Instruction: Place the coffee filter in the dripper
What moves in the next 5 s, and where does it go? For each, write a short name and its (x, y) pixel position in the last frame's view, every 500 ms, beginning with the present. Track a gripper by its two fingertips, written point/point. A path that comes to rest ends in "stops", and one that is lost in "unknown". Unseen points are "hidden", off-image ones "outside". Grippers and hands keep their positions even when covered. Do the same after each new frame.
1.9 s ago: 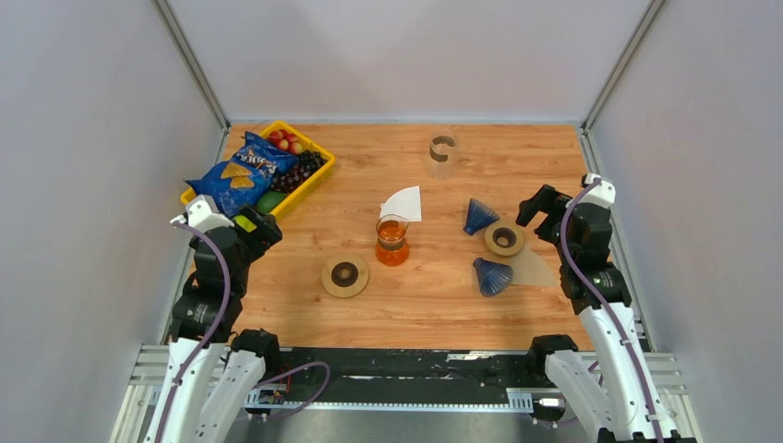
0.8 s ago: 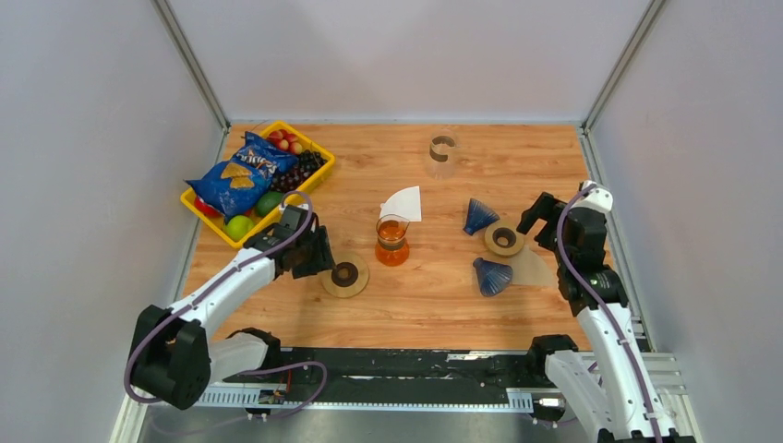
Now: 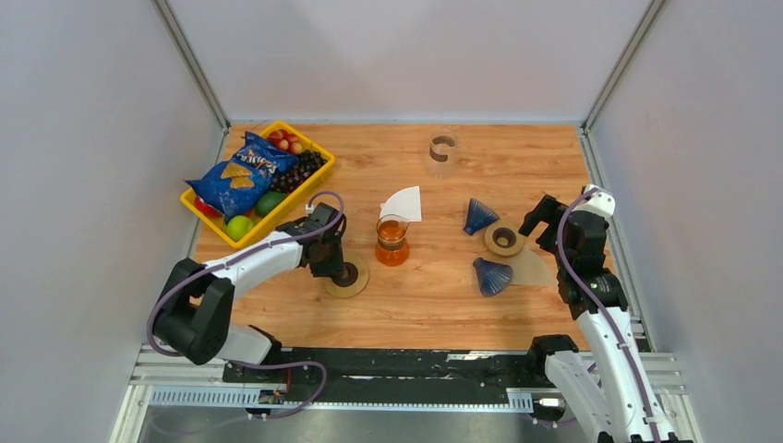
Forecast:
wooden ring holder: (345, 275) (342, 271) (338, 262) (340, 250) (351, 260) (358, 279) (359, 288) (362, 290) (381, 254) (401, 216) (393, 218)
robot's left gripper: (332, 274)/(342, 273) (336, 272)/(337, 272) (329, 262)/(329, 262) (325, 246)/(325, 246) (346, 259)/(346, 259) (353, 278)/(353, 278) (355, 282)/(355, 282) (342, 274)/(363, 280) (293, 224)/(330, 220) (288, 231)/(324, 222) (295, 232)/(330, 226)
robot's right gripper: (528, 215)/(563, 231) (528, 216)/(563, 231) (528, 215)/(563, 231) (500, 208)/(532, 212) (423, 243)/(428, 197) (390, 287)/(370, 264) (374, 292)/(364, 285) (371, 291)/(369, 289) (394, 259)/(393, 256) (415, 206)/(416, 206) (406, 208)/(407, 209)

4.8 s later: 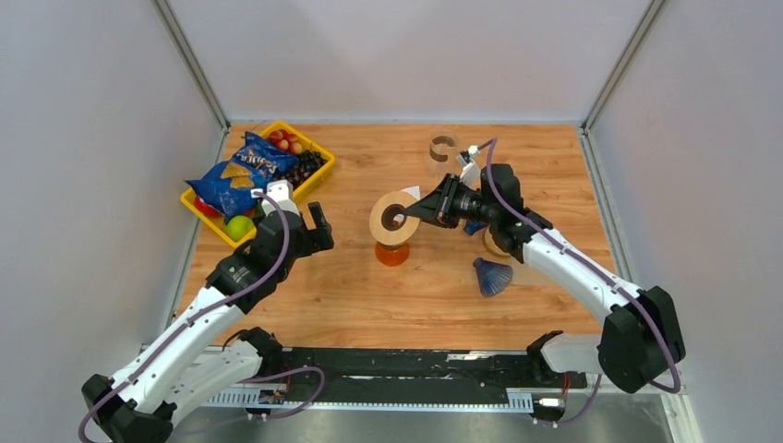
robot's left gripper: (294, 233)/(329, 226) (294, 235)/(329, 228) (296, 236)/(331, 230) (297, 237)/(332, 231) (298, 237)/(333, 232) (298, 238)/(333, 232) (298, 238)/(333, 232) (298, 239)/(333, 234) (298, 240)/(333, 234) (298, 229)/(333, 222) (315, 221)/(349, 216)
robot's right gripper: (406, 210)/(407, 211) (407, 208)/(408, 210) (404, 210)/(405, 212) (403, 214)/(404, 216) (402, 213)/(405, 218) (403, 209)/(410, 220) (405, 201)/(416, 214) (392, 209)/(409, 220) (389, 207)/(415, 218) (459, 177)/(492, 189) (537, 226)/(566, 250)

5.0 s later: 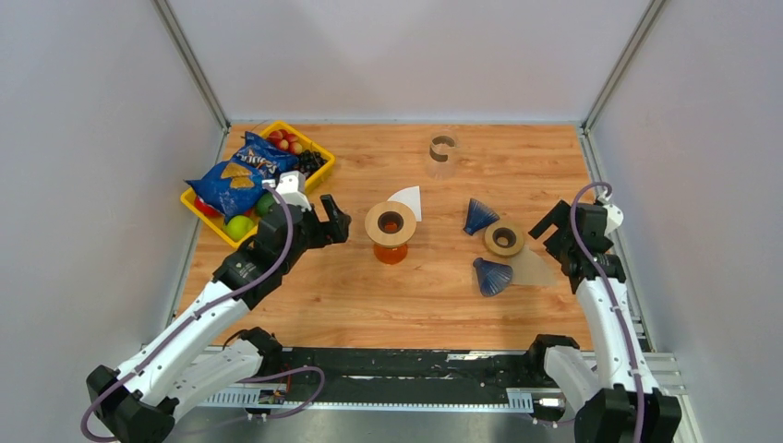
blue ribbed cone dripper: (492, 277) (492, 277) (492, 277) (491, 277) (485, 268) (460, 246) (409, 210) (399, 211) (393, 211) stops
robot's left gripper: (316, 221)/(349, 217) (316, 227)/(349, 223) (316, 228)/(349, 224) (314, 229)/(347, 225) (314, 229)/(347, 226) (314, 231)/(347, 227) (314, 236)/(347, 231) (307, 240)/(339, 234) stops
robot's right gripper: (536, 229)/(565, 253) (508, 248)/(534, 268) (489, 259)/(506, 273) (484, 265)/(494, 274) (484, 266)/(486, 267) (470, 242)/(470, 242) (412, 232)/(412, 232) (402, 222)/(402, 222) (403, 228)/(403, 228) stops

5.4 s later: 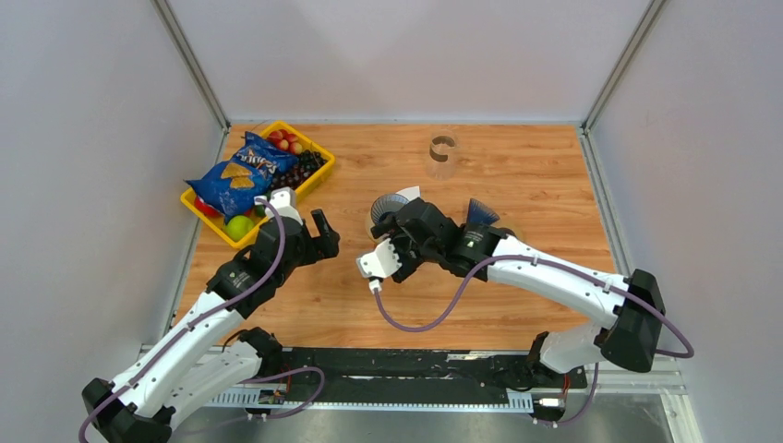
robot's left gripper: (304, 242)/(338, 235) (322, 210)/(355, 205) (355, 196)/(383, 194) (365, 206)/(384, 205) (374, 207)/(381, 206) (378, 208)/(378, 208) (377, 211)/(377, 211) (378, 211)/(378, 211) (376, 210)/(377, 210) (372, 213)/(378, 212) (360, 204)/(384, 202)
robot's right gripper: (402, 244)/(390, 217) (400, 199)/(422, 153) (408, 180)/(435, 170) (403, 197)/(416, 193) (398, 210)/(401, 209) (398, 209)/(400, 208) (396, 210)/(398, 210) (397, 210)/(399, 209) (396, 209)/(398, 208) (391, 214)/(398, 212) (386, 206)/(405, 199)

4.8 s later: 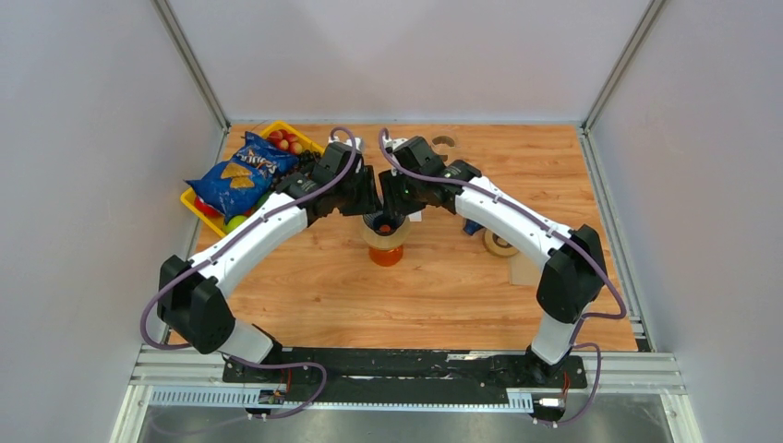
brown paper coffee filter: (531, 269) (531, 269) (531, 269) (531, 269) (531, 269) (531, 265) (534, 261) (548, 246) (548, 222) (514, 208) (483, 196)
robot's left gripper: (369, 209)/(382, 207) (350, 192)/(385, 189) (295, 199)/(330, 194) (293, 219)/(329, 211) (288, 225)/(324, 216) (281, 225)/(316, 214) (279, 225)/(315, 213) (278, 226)/(314, 215) (281, 223)/(315, 213) (371, 205)/(392, 208) (451, 201)/(465, 207)
robot's right gripper: (386, 213)/(397, 209) (393, 189)/(428, 178) (505, 182)/(545, 190) (553, 242)/(583, 266) (533, 270)/(560, 290) (529, 266)/(552, 282) (537, 264)/(544, 269) (542, 262)/(542, 262) (558, 218)/(558, 218) (518, 198)/(518, 198) (496, 205)/(496, 205)

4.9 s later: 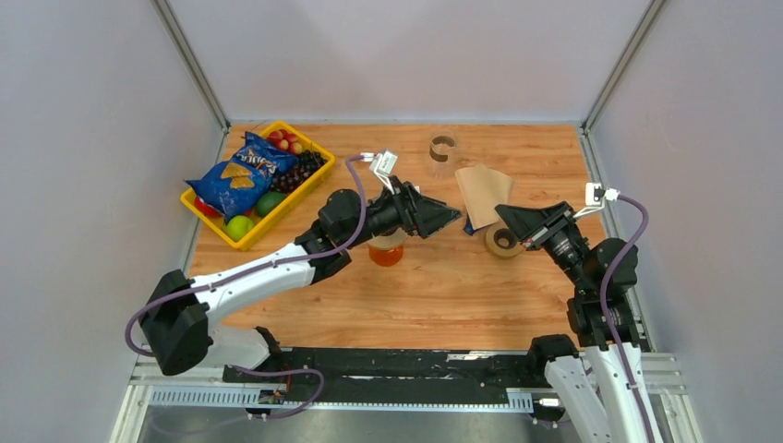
brown paper coffee filter: (483, 196) (478, 195) (465, 196) (455, 211) (441, 248) (438, 259) (437, 265) stops
robot's left gripper: (445, 204)/(460, 211) (468, 205)/(473, 207) (472, 209)/(474, 209) (453, 226)/(453, 226) (429, 265)/(429, 265) (430, 269)/(430, 269) (428, 276)/(428, 276) stops
robot's right gripper: (497, 205)/(497, 205) (491, 204)/(491, 204) (479, 205)/(480, 205) (478, 211)/(502, 215) (464, 254)/(487, 230) (454, 254)/(472, 229) (450, 251)/(466, 226) (453, 246)/(473, 221) (452, 252)/(470, 226) (452, 254)/(469, 228) (448, 259)/(464, 232)

